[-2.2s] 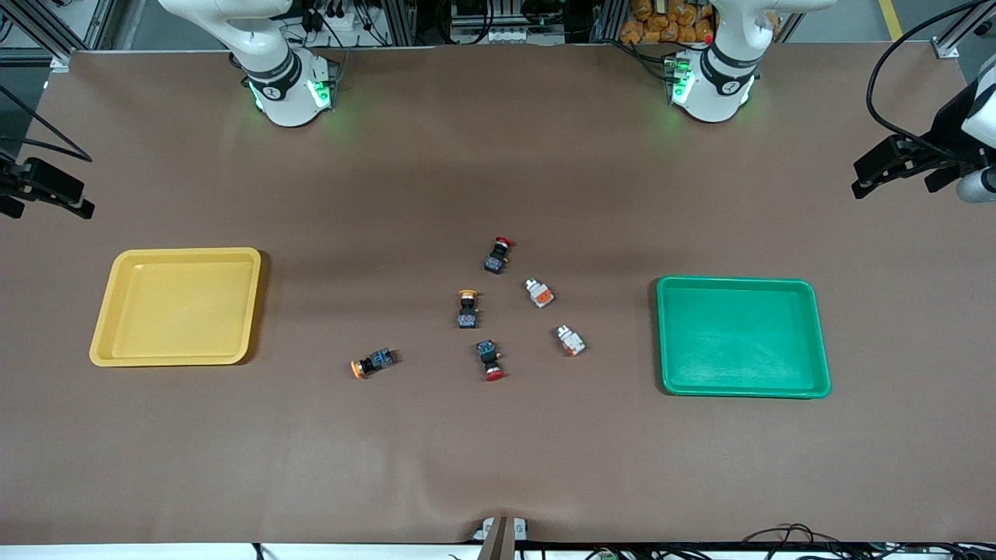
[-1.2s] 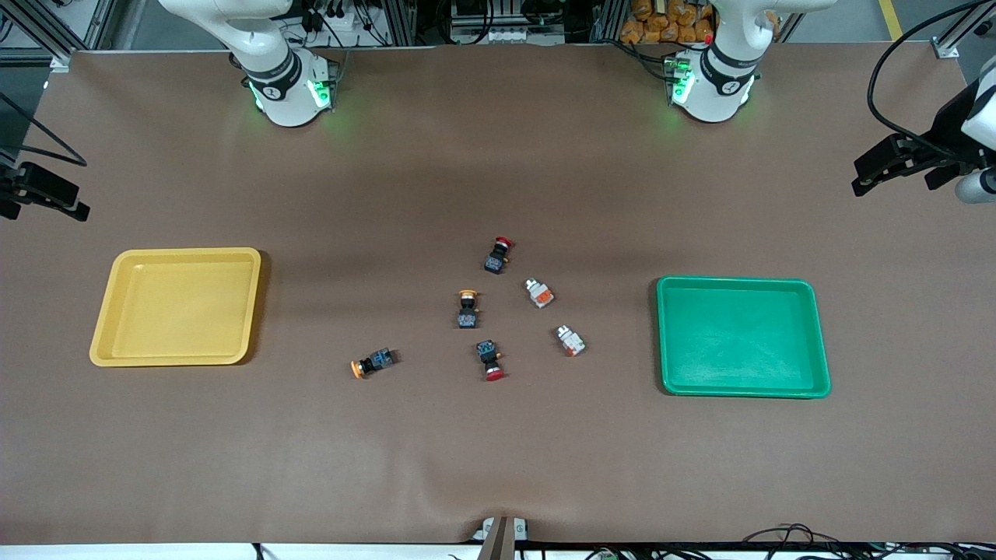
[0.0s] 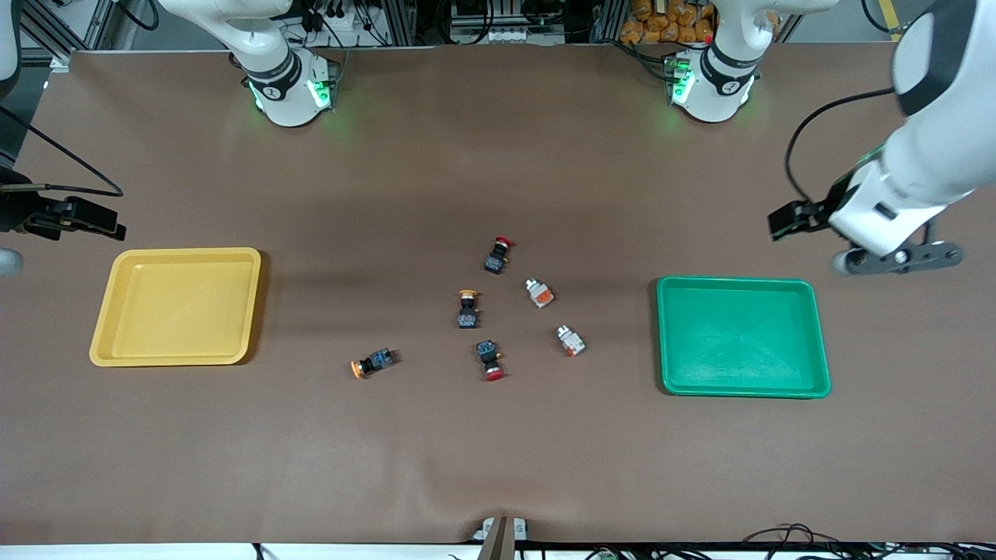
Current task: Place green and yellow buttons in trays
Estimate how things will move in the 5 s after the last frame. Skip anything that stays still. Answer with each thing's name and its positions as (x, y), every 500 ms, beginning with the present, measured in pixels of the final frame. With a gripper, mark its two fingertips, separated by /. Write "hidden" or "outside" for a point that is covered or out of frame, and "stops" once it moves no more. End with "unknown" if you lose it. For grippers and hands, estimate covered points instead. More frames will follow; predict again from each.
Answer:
black button with yellow cap: (373, 362) (373, 362) (373, 362) (373, 362) (373, 362) (373, 362) (373, 362) (373, 362) (370, 367) (362, 371) (310, 365)
white and orange button: (570, 339) (570, 339) (570, 339) (570, 339) (570, 339) (570, 339) hidden hidden hidden (586, 359) (700, 360)
robot's left gripper: (774, 238)/(834, 232) (700, 275)/(753, 262) (667, 306)/(715, 289) (634, 323)/(676, 302) (609, 329)/(649, 308) (585, 350)/(620, 326) (556, 344)/(590, 321) (553, 345)/(584, 322) (562, 344)/(576, 335) (594, 368)/(605, 359) (680, 374)/(694, 364)
robot's right gripper: (62, 234)/(121, 234) (67, 236)/(126, 236) (101, 256)/(155, 262) (160, 253)/(207, 275) (260, 291)/(287, 331) (340, 334)/(357, 374) (349, 342)/(365, 380) (371, 343)/(389, 379) (381, 353)/(390, 370) (377, 357)/(384, 369) (335, 348)/(346, 358)

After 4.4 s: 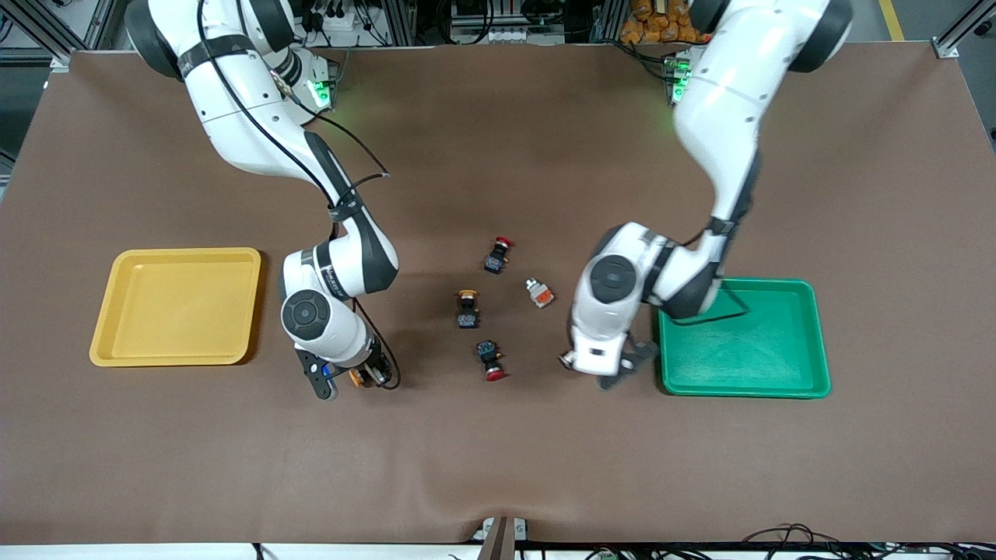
black button with yellow cap: (367, 372) (316, 366) (265, 359) (221, 344) (178, 328) hidden hidden hidden hidden (187, 311) (187, 311)
white and orange button: (573, 359) (688, 360) (802, 361) (792, 353) (780, 345) hidden hidden hidden hidden (778, 344) (778, 344)
robot's left gripper: (584, 365)/(596, 356) (670, 374)/(683, 364) (786, 360)/(801, 353) (789, 348)/(802, 342) (785, 357)/(817, 342) (809, 344)/(852, 326) (741, 339)/(785, 320) (685, 329)/(729, 311) (648, 317)/(692, 298) (636, 314)/(680, 295) (615, 315)/(655, 293)
robot's right gripper: (378, 357)/(385, 370) (343, 350)/(353, 361) (270, 335)/(286, 340) (216, 331)/(232, 331) (173, 312)/(189, 310) (148, 303)/(183, 299) (194, 309)/(234, 315) (262, 314)/(299, 335) (331, 313)/(370, 330) (418, 309)/(460, 314) (446, 307)/(487, 306)

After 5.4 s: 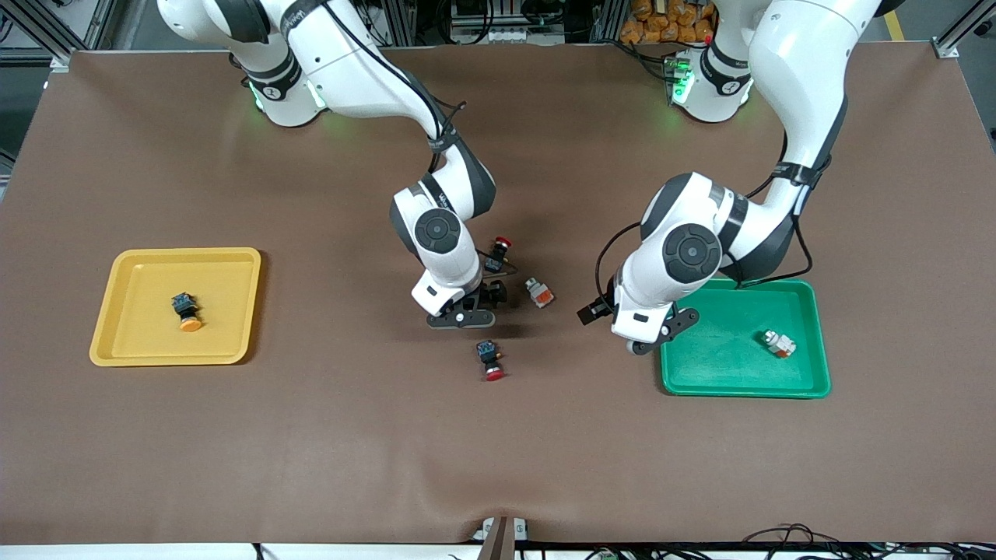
black button with yellow cap: hidden hidden (375, 336) (319, 334) (221, 330) (213, 320) stops
robot's left gripper: (590, 316)/(627, 293) (584, 320)/(622, 298) (559, 310)/(598, 290) (531, 296)/(567, 277) (523, 296)/(554, 273) (531, 294)/(546, 282) (551, 314)/(565, 304) (637, 332)/(653, 321) (671, 339)/(687, 329) (690, 339)/(706, 328) (693, 335)/(709, 325)
robot's right gripper: (454, 306)/(493, 304) (464, 312)/(483, 311) (425, 330)/(444, 331) (289, 335)/(308, 338) (217, 324)/(234, 327) (201, 311)/(219, 311) (194, 314)/(231, 312) (185, 311)/(224, 307) (158, 285)/(200, 279) (152, 264)/(197, 262) (99, 228)/(150, 228)

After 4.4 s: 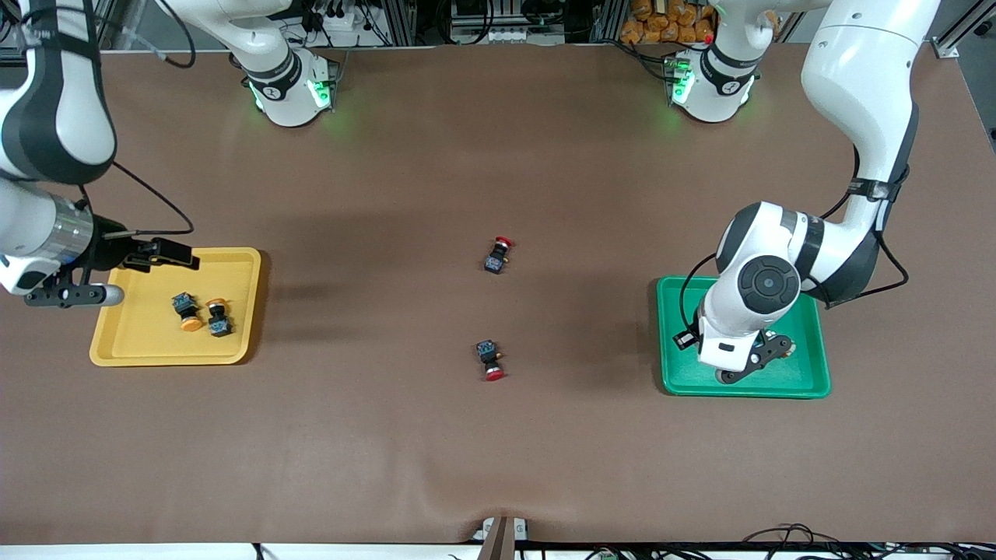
robot's left gripper: (690, 339)/(706, 329) (693, 335)/(708, 325) (692, 337)/(707, 328) (692, 350)/(728, 327) (740, 335)/(786, 314) (754, 332)/(806, 314) (778, 292)/(836, 277) (848, 258)/(907, 242) (870, 202)/(939, 192) (869, 173)/(939, 167) (853, 172)/(920, 167)
robot's right gripper: (150, 267)/(195, 264) (104, 231)/(155, 231) (87, 209)/(143, 212) (76, 207)/(138, 210) (66, 196)/(131, 197) (63, 196)/(128, 198) (45, 198)/(112, 201) (49, 197)/(115, 200) (40, 195)/(103, 199) stops

